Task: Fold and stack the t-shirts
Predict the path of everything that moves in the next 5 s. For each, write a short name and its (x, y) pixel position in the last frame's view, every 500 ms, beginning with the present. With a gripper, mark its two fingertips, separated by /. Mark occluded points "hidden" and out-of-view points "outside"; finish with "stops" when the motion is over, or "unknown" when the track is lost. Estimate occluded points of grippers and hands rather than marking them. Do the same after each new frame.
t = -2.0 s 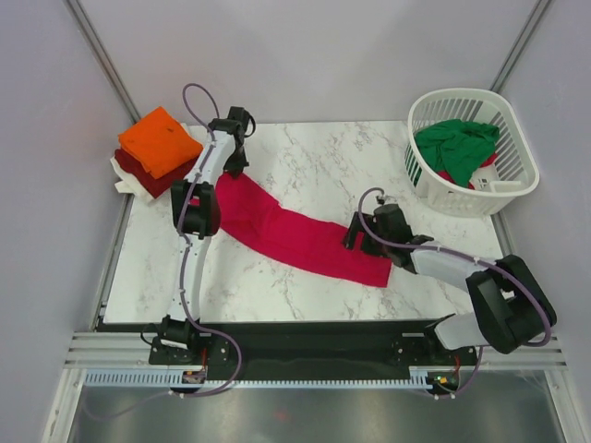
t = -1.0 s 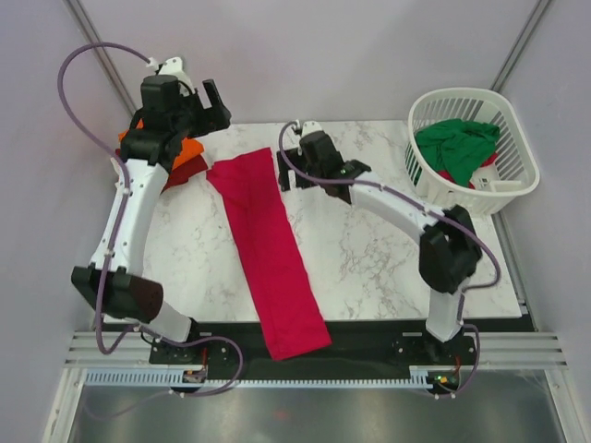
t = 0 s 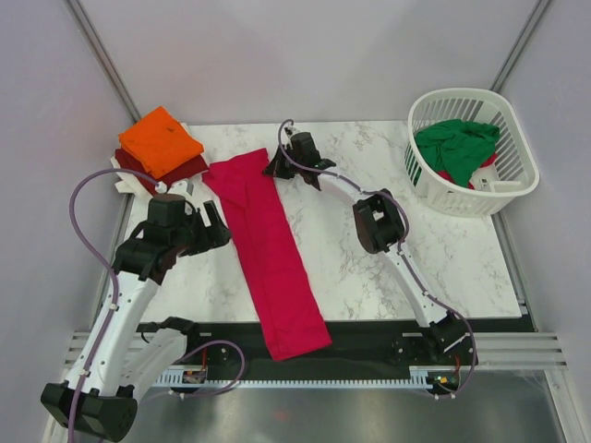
crimson pink t-shirt: (269, 252) (289, 221) (297, 207) (297, 207) (297, 207) (297, 207) (299, 212) (299, 208) (298, 193) (297, 186) (297, 184)
robot's left gripper: (204, 241)/(230, 233) (206, 245)/(231, 237) (217, 249)/(242, 242) (243, 275)/(265, 270) (257, 284)/(272, 280) (264, 286)/(271, 284) (275, 295)/(275, 295) (282, 289)/(282, 289) (274, 245)/(274, 245) (269, 201)/(269, 201) (274, 188)/(278, 187)
robot's right gripper: (267, 173)/(267, 173) (325, 142)/(325, 142) (309, 140)/(327, 146) (330, 192)/(352, 197) (322, 291)/(337, 292) (312, 300)/(322, 301) (326, 300)/(326, 300) (338, 291)/(338, 291) (325, 232)/(325, 232) (321, 198)/(321, 198) (313, 185)/(330, 186)

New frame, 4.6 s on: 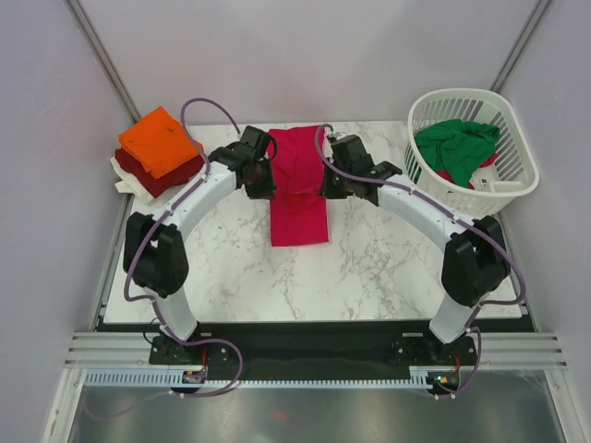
crimson pink t-shirt: (297, 185) (297, 184) (297, 183) (297, 183) (297, 183) (295, 201) (294, 212) (292, 206) (291, 205) stops
robot's left gripper: (272, 197)/(272, 197) (267, 182)/(281, 178) (250, 201)/(271, 194) (265, 239)/(284, 233) (278, 236)/(280, 235) (285, 255)/(285, 255) (280, 269)/(280, 269) (276, 217)/(276, 217) (271, 184)/(271, 184) (256, 171)/(272, 162) (243, 191)/(262, 183)
robot's right gripper: (321, 193)/(321, 193) (308, 173)/(334, 175) (321, 185)/(347, 187) (318, 234)/(331, 238) (322, 238)/(323, 238) (331, 249)/(331, 249) (333, 260)/(333, 260) (321, 204)/(321, 204) (319, 180)/(319, 180) (306, 159)/(329, 165) (311, 181)/(335, 185)

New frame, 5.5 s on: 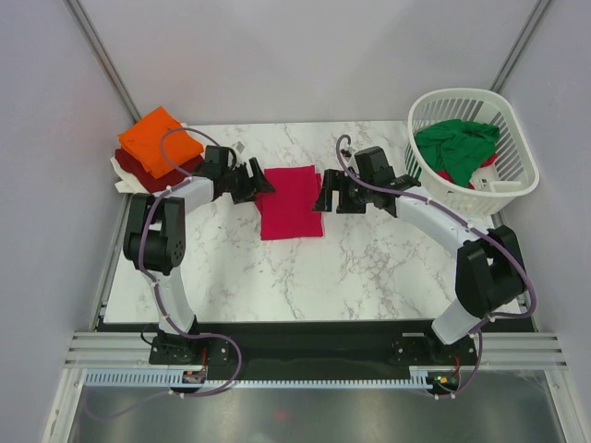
crimson pink t-shirt: (290, 202) (290, 202) (290, 202) (290, 202) (290, 202) (290, 202) (301, 206) (298, 202) (269, 179) (234, 149) (203, 138)
robot's left gripper: (257, 198)/(274, 190) (249, 191)/(268, 185) (256, 188)/(275, 182) (247, 179)/(268, 173) (248, 195)/(269, 189) (253, 192)/(274, 186) (281, 197)/(288, 194) (284, 192)/(285, 192) (259, 159)/(260, 159) (233, 125)/(233, 124) (215, 117)/(216, 117)
robot's right gripper: (314, 209)/(336, 211) (315, 219)/(337, 219) (315, 220)/(336, 221) (315, 222)/(336, 222) (315, 223)/(336, 223) (315, 223)/(337, 224) (315, 225)/(336, 225) (315, 226)/(336, 226) (313, 223)/(333, 223) stops

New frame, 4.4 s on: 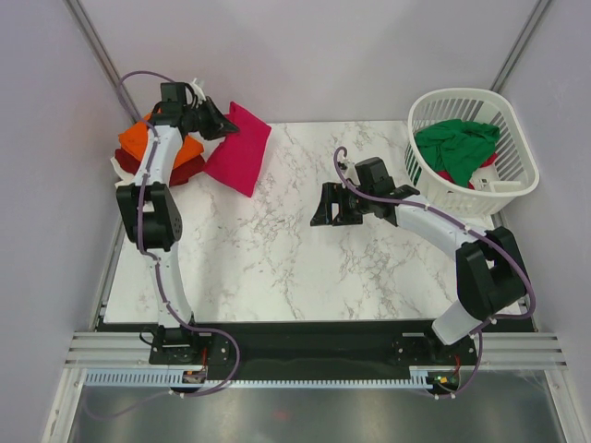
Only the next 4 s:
crimson pink t-shirt: (238, 150) (207, 140) (176, 129) (159, 133) (152, 141) (149, 145) stops
robot's left gripper: (237, 130)/(238, 130) (223, 121)/(223, 121) (163, 95)/(163, 95) (140, 119)/(140, 119) (124, 143)/(125, 143) (111, 154)/(128, 136) (105, 180)/(123, 158) (94, 197)/(110, 166) (220, 185)/(254, 185)
robot's right gripper: (312, 223)/(332, 223) (312, 223)/(331, 223) (311, 224)/(331, 224) (311, 224)/(331, 224) (310, 225)/(330, 226) (310, 226)/(330, 227) (308, 227)/(328, 228) (301, 227)/(321, 226) (296, 216)/(315, 206)

